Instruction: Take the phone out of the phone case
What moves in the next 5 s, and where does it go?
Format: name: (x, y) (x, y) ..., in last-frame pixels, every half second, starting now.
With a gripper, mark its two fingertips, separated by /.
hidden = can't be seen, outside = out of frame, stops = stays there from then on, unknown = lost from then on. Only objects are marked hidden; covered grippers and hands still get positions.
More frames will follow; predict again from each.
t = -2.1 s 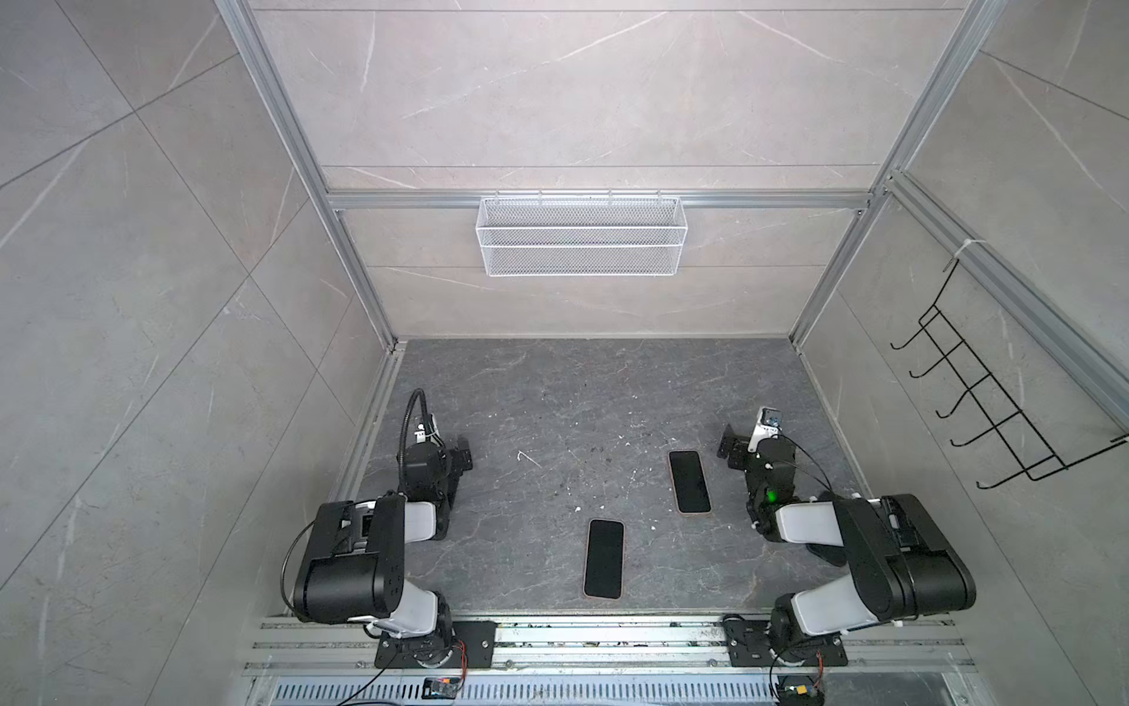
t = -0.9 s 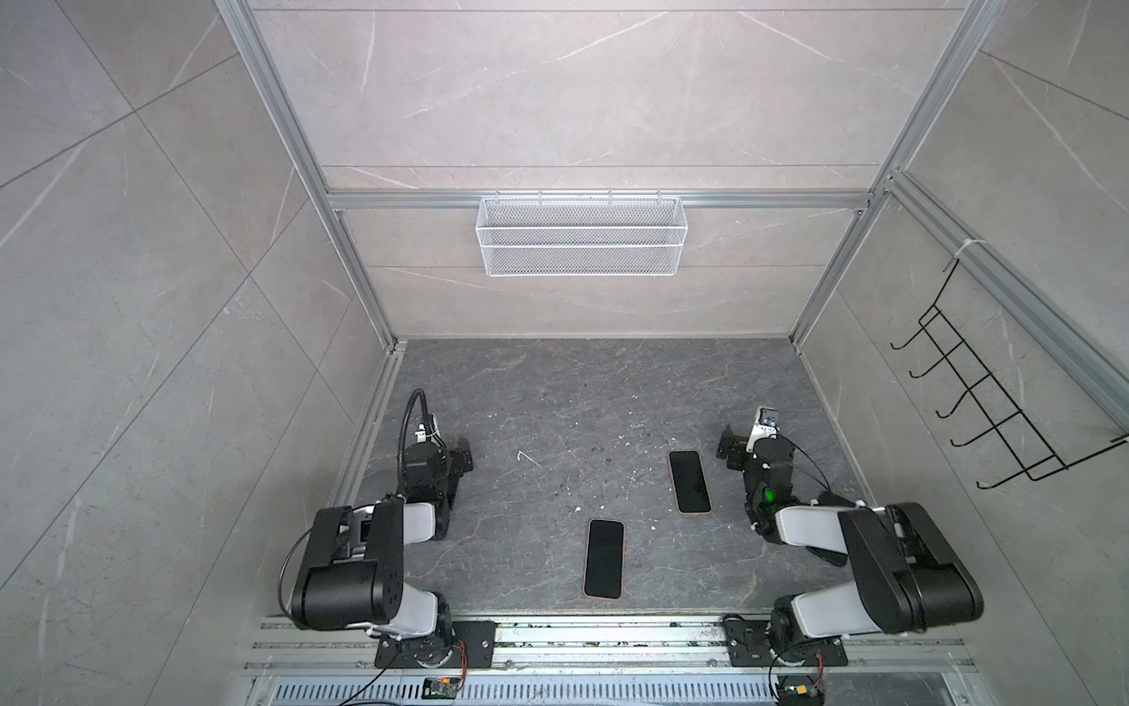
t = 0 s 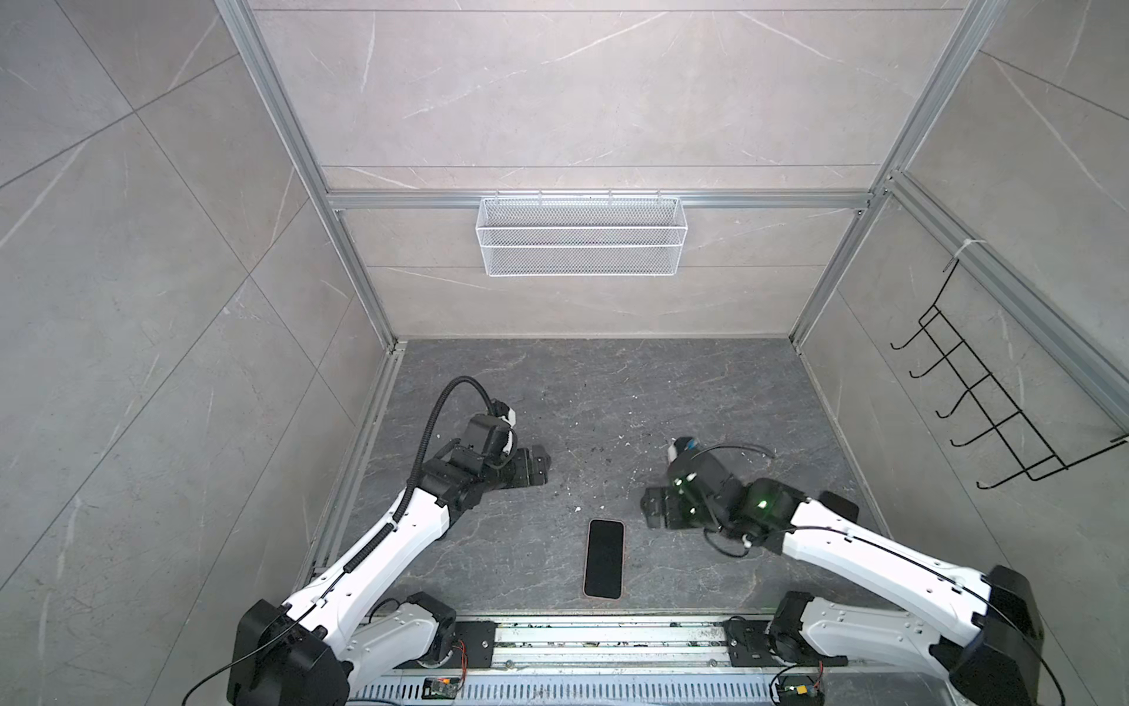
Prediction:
robot's left gripper: (504, 465)/(547, 460) (504, 495)/(549, 491) (495, 501)/(541, 496) (496, 505)/(541, 499) (501, 505)/(545, 499) (525, 518)/(562, 506) (541, 523)/(571, 506) (544, 523)/(572, 505) (538, 523)/(568, 506) (538, 526)/(569, 509) (545, 527)/(576, 510)
robot's right gripper: (643, 503)/(688, 500) (585, 573)/(633, 566) (585, 570)/(634, 570) (581, 573)/(628, 573) (585, 575)/(622, 573) (587, 571)/(623, 566) (593, 550)/(616, 544) (586, 558)/(631, 545) (583, 571)/(629, 558) stops

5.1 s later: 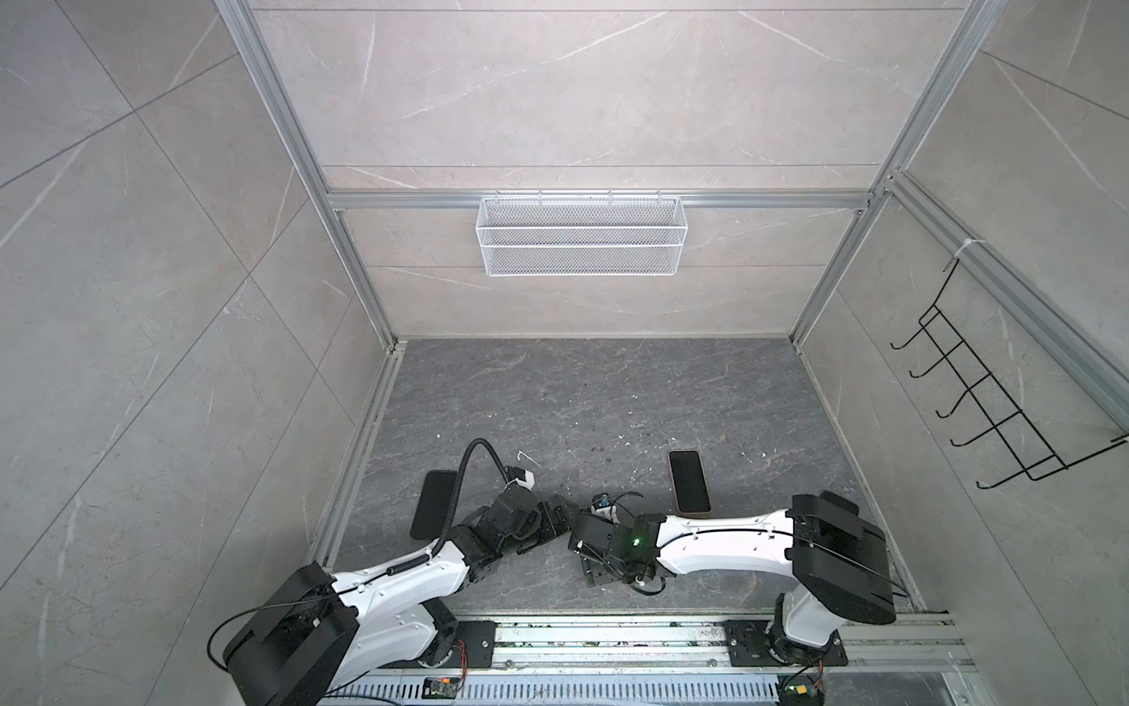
black phone in pink case: (598, 544) (598, 544) (598, 544) (598, 544) (598, 544) (598, 544) (594, 542) (589, 540) (577, 532) (576, 464) (571, 445)
robot's left gripper: (548, 526)/(578, 510) (561, 525)/(589, 508) (535, 517)/(567, 498) (526, 528)/(560, 508) (526, 532)/(562, 512) (541, 529)/(574, 510) (565, 521)/(588, 505) (580, 524)/(586, 519) (568, 517)/(570, 516) (559, 440)/(561, 438) (545, 400)/(546, 398)
robot's right gripper: (588, 566)/(622, 557) (592, 562)/(621, 555) (582, 563)/(627, 551) (579, 566)/(624, 551) (581, 571)/(618, 557) (583, 569)/(616, 558) (583, 566)/(616, 558) (576, 563)/(606, 557) (573, 559)/(611, 552) (586, 514)/(623, 512) (586, 475)/(604, 477)

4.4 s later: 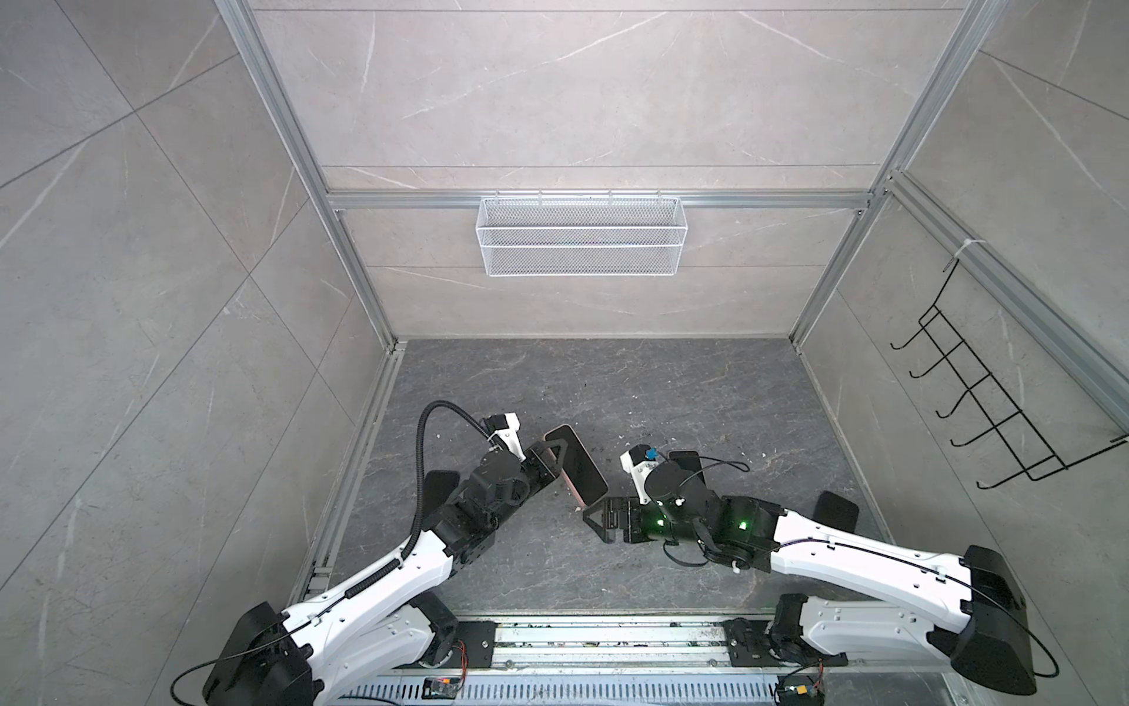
black phone in pink case: (577, 466) (572, 448) (566, 429) (561, 411) (563, 411) (564, 412) (566, 414) stops
robot's left gripper: (562, 445)/(564, 443) (547, 404)/(548, 402) (541, 398)/(541, 396) (540, 402)/(540, 399) (541, 402)/(541, 400) (539, 405)/(539, 403) (543, 402)/(543, 399) (552, 402)/(552, 399) stops
robot's right gripper: (584, 516)/(621, 513) (588, 482)/(609, 483) (583, 437)/(591, 443) (581, 434)/(584, 438) (582, 439)/(583, 441) (582, 445)/(582, 446) (583, 447)/(584, 446) (586, 465)/(587, 464) (597, 461)/(610, 453) (593, 449)/(601, 447) (592, 444)/(595, 444)

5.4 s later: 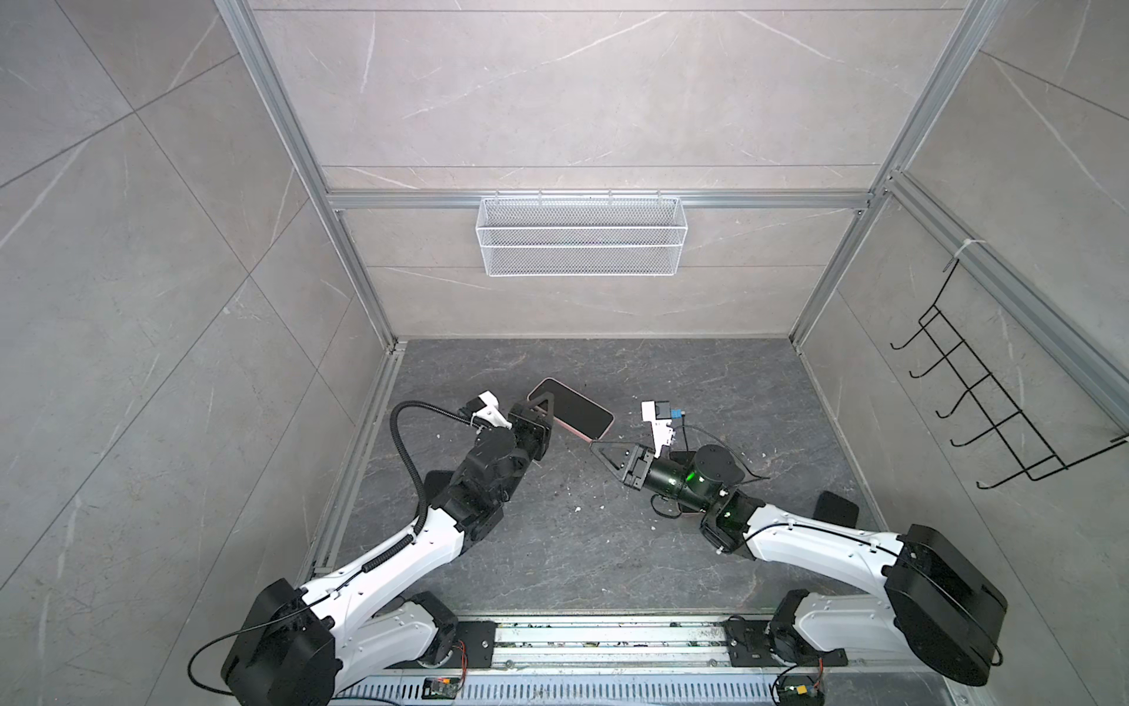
black phone in pink case: (571, 411) (573, 409) (573, 404) (576, 403) (580, 404) (585, 406) (583, 405) (577, 407) (572, 408) (563, 402) (548, 387)
robot's right gripper: (592, 445)/(593, 445) (594, 436)/(596, 437) (594, 434)/(594, 435) (597, 442)/(597, 441) (607, 447)/(615, 443) (608, 439)/(613, 437) (603, 437)/(606, 436) (598, 436)/(602, 435) (587, 437)/(594, 435) (586, 439)/(594, 437) (608, 447)/(627, 443)

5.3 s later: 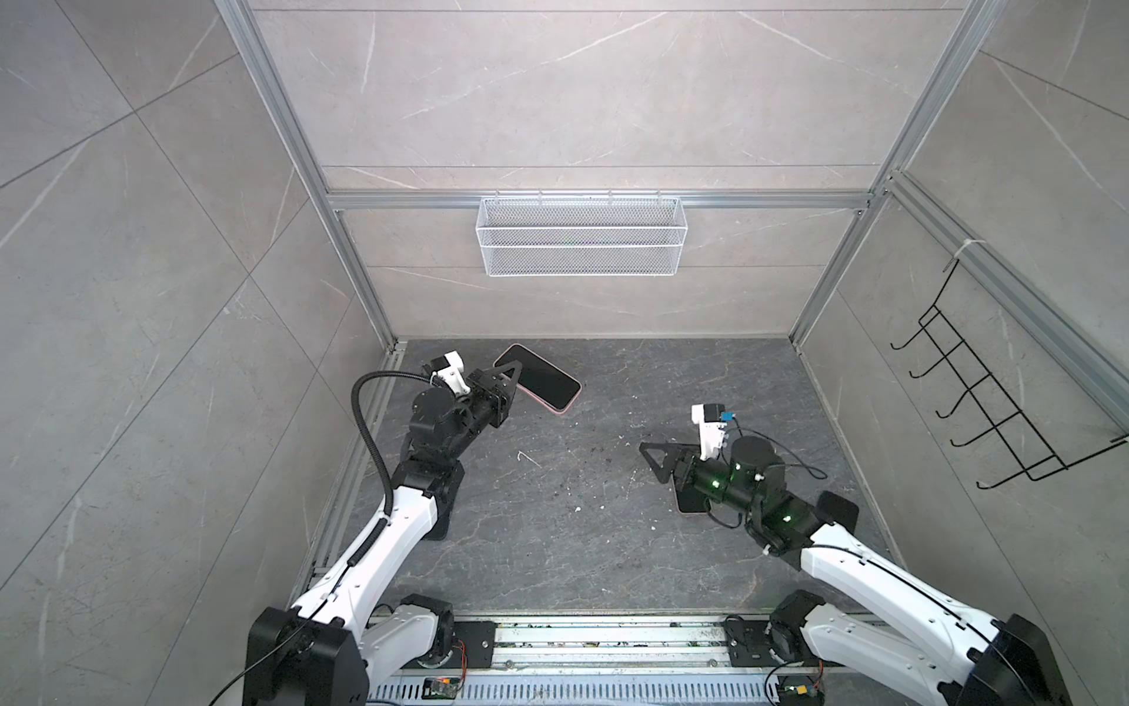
black phone in pink case: (538, 378) (577, 374) (584, 369) (592, 369) (600, 373) (603, 373) (603, 372) (605, 363) (605, 346) (603, 328) (610, 324)
robot's left gripper: (522, 368)/(522, 365) (565, 354)/(566, 352) (573, 350)/(573, 349) (577, 345)/(577, 344) (588, 353)/(587, 351) (590, 352)/(590, 351) (590, 352)/(590, 351) (596, 348)/(595, 346) (597, 332)/(596, 331) (592, 319)/(590, 317) (592, 304)/(589, 302)
robot's right gripper: (641, 446)/(663, 446) (645, 428)/(658, 432) (645, 416)/(650, 421) (646, 410)/(646, 415) (646, 396)/(642, 400) (640, 398)/(637, 400) (639, 397)/(638, 398) (638, 383)/(636, 385) (636, 360)/(635, 362) (634, 338)/(631, 341) (636, 316)/(632, 319)

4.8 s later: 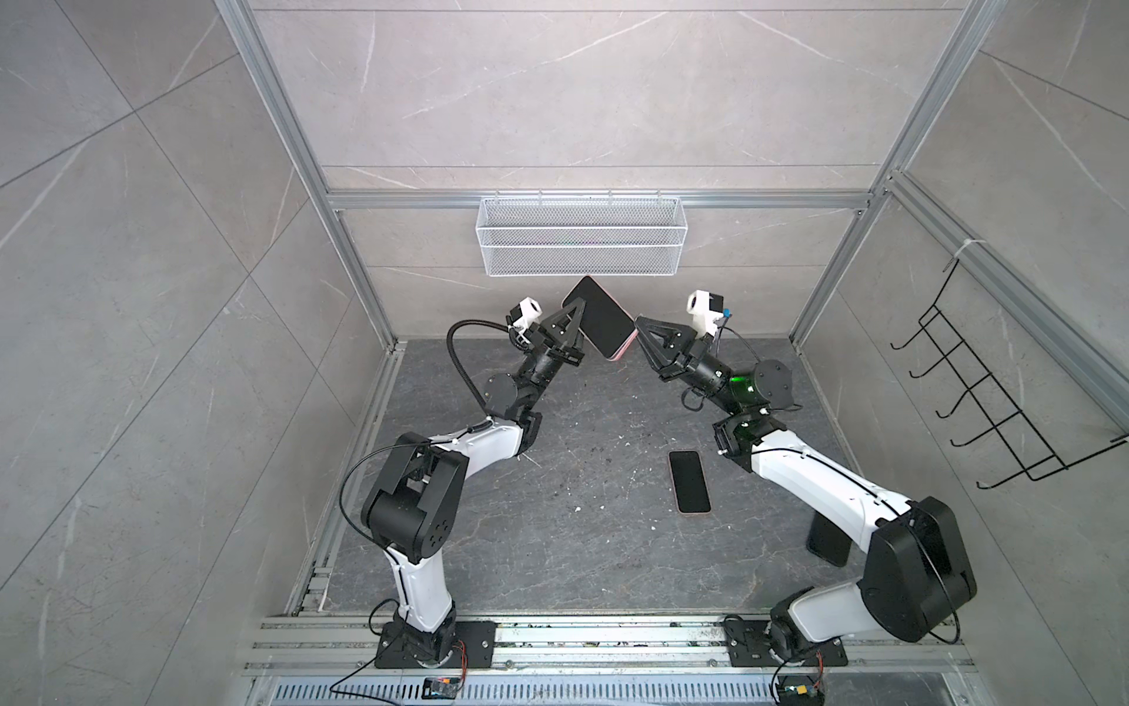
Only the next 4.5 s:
black phone in pink case: (602, 318) (624, 334) (628, 353) (616, 358) (609, 351) (609, 351) (608, 351) (607, 348) (616, 332) (623, 317)
robot's left gripper: (593, 307)/(590, 305) (599, 301)/(597, 300) (623, 337)/(622, 335) (601, 337)/(600, 334) (597, 331)/(596, 329) (597, 331)/(596, 329) (597, 331)/(596, 329) (600, 338)/(598, 335) (609, 322)/(606, 320) (617, 308)/(614, 306)
robot's right gripper: (635, 322)/(631, 325) (641, 305)/(640, 306) (653, 323)/(641, 328) (671, 340)/(657, 349) (653, 370)/(650, 379) (639, 376)/(637, 382) (638, 376)/(637, 378) (637, 362)/(636, 365) (644, 337)/(643, 339) (655, 320)/(653, 321)

